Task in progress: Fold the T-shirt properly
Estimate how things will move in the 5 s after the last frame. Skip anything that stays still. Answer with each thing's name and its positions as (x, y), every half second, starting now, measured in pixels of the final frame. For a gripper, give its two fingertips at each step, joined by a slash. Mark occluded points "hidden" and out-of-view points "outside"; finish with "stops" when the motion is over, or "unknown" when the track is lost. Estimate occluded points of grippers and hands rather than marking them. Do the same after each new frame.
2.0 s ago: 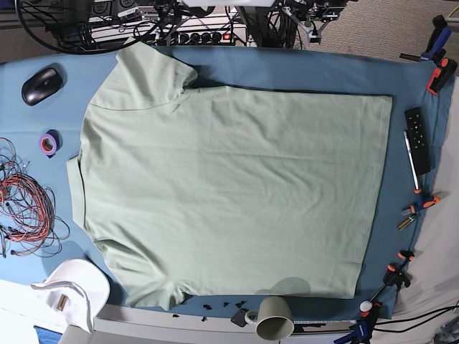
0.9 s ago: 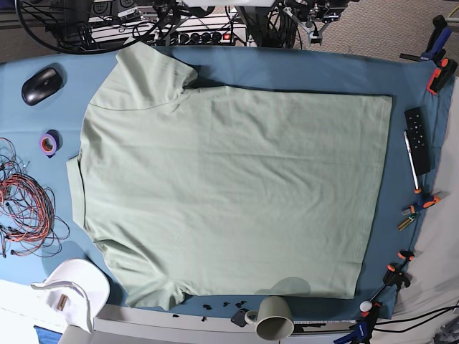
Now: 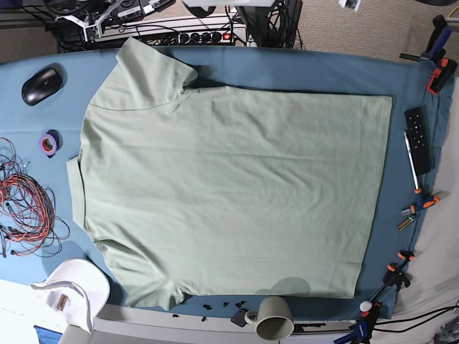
robot's left gripper: outside (319, 8)/(318, 8) (318, 19)/(317, 18) (321, 23)/(320, 23) (321, 26)/(320, 25) (324, 30)/(323, 30) (324, 30)/(323, 30) (336, 61)/(322, 50) (397, 101)/(383, 97) (406, 103)/(395, 103) (404, 109)/(394, 110)
robot's right gripper: (103, 25)/(102, 25) (66, 61)/(66, 61) (72, 66)/(72, 66) (73, 70)/(73, 69) (111, 86)/(105, 82) (135, 73)/(131, 69) (137, 63)/(133, 59) (140, 57)/(140, 56) stops

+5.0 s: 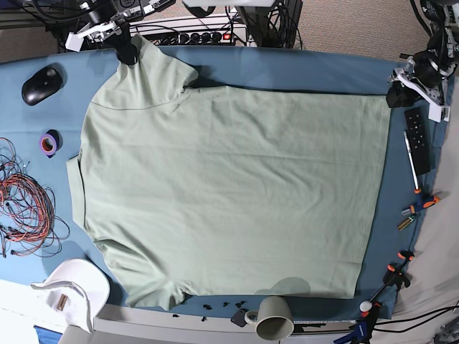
light green T-shirt: (222, 183) (222, 183) (222, 183) (222, 183) (222, 183) (222, 183) (222, 183) (221, 176) (221, 162) (223, 148) (224, 135)
robot's left gripper: (404, 109)/(394, 110) (406, 111)/(396, 112) (401, 109)/(391, 110) (366, 115)/(356, 114) (367, 115)/(357, 114) (391, 116)/(382, 116) (387, 115)/(386, 115) (384, 99)/(383, 99) (380, 80)/(379, 80) (395, 59)/(394, 59) (393, 46)/(392, 46)
robot's right gripper: (140, 56)/(140, 56) (140, 56)/(140, 56) (141, 56)/(140, 56) (141, 57)/(140, 56) (141, 57)/(140, 56) (141, 57)/(140, 56) (141, 57)/(140, 56) (133, 43)/(132, 43) (112, 33)/(112, 33) (113, 12)/(113, 12) outside

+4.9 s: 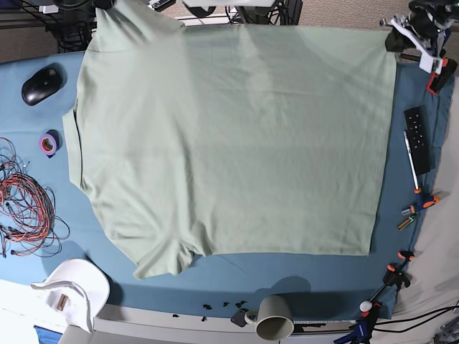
light green T-shirt: (224, 137) (224, 126) (224, 127) (224, 133) (225, 144) (225, 158) (224, 163) stops
robot's left gripper: (394, 51)/(392, 51) (392, 38)/(391, 37) (390, 37)/(389, 37) (391, 68)/(390, 68) (375, 93)/(374, 93) (381, 125)/(379, 125) (385, 133)/(384, 133) (388, 135)/(386, 135) (394, 138)/(381, 136) (397, 144)/(381, 141) (398, 129)/(382, 125)
robot's right gripper: outside outside outside (114, 37)/(113, 37) (129, 95)/(129, 96) (136, 142)/(135, 143) (119, 149)/(119, 149) (117, 151)/(116, 150) (118, 150)/(109, 150) (118, 162)/(102, 160) (112, 140)/(99, 140)

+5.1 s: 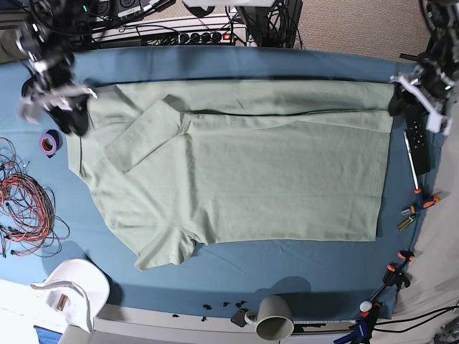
light green T-shirt: (224, 163) (224, 163) (224, 163) (224, 163) (224, 163) (224, 163) (224, 163) (224, 163) (223, 163) (230, 148) (231, 142)
robot's left gripper: (408, 122)/(392, 118) (418, 107)/(403, 103) (418, 108)/(403, 103) (418, 108)/(403, 103) (424, 94)/(406, 91) (430, 100)/(412, 100) (396, 105)/(378, 103) (385, 106)/(369, 103) (376, 99)/(374, 99) (392, 85)/(390, 84) (399, 81)/(398, 81)
robot's right gripper: (93, 130)/(81, 129) (81, 78)/(75, 72) (91, 85)/(88, 80) (91, 97)/(88, 93) (91, 91)/(91, 91) (91, 91)/(91, 91) (91, 91)/(91, 90) (91, 90)/(91, 90) (91, 87)/(91, 86) (89, 73)/(89, 73) (88, 55)/(87, 55)

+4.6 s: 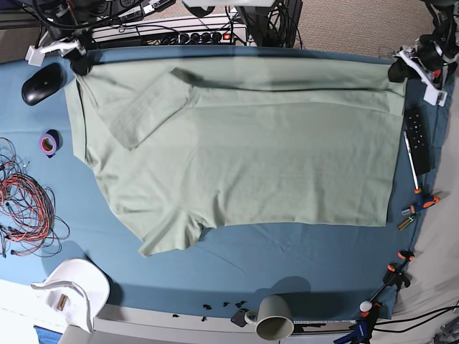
robot's left gripper: (398, 83)/(397, 83) (399, 81)/(398, 81) (405, 83)/(394, 82) (407, 84)/(392, 81) (403, 98)/(394, 95) (405, 121)/(404, 121) outside outside outside outside outside
robot's right gripper: (91, 68)/(90, 68) (88, 55)/(87, 55) (88, 57)/(87, 56) (86, 65)/(79, 60) (55, 92)/(50, 92) (111, 86)/(111, 86) (122, 79)/(121, 79) (148, 93)/(147, 93) (153, 109)/(153, 109) (153, 104)/(153, 104) (128, 103)/(128, 103)

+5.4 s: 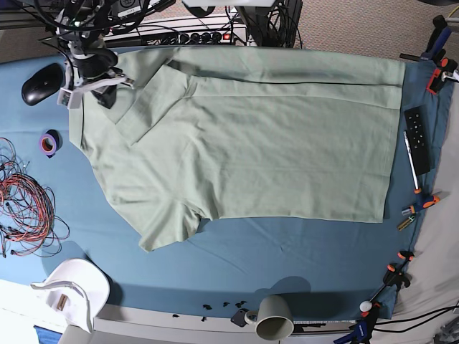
light green T-shirt: (230, 137) (230, 137) (230, 137) (230, 137) (230, 137) (247, 141) (247, 141) (239, 139) (237, 138) (233, 137) (232, 136)
robot's right gripper: (119, 100)/(118, 100) (147, 99)/(147, 99) (151, 154)/(150, 154) (111, 130)/(110, 130) (141, 93)/(140, 93) (195, 106)/(195, 106) (183, 101)/(182, 101) (135, 87)/(135, 87) (119, 72)/(119, 71) (96, 53)/(96, 53) (106, 16)/(106, 15)

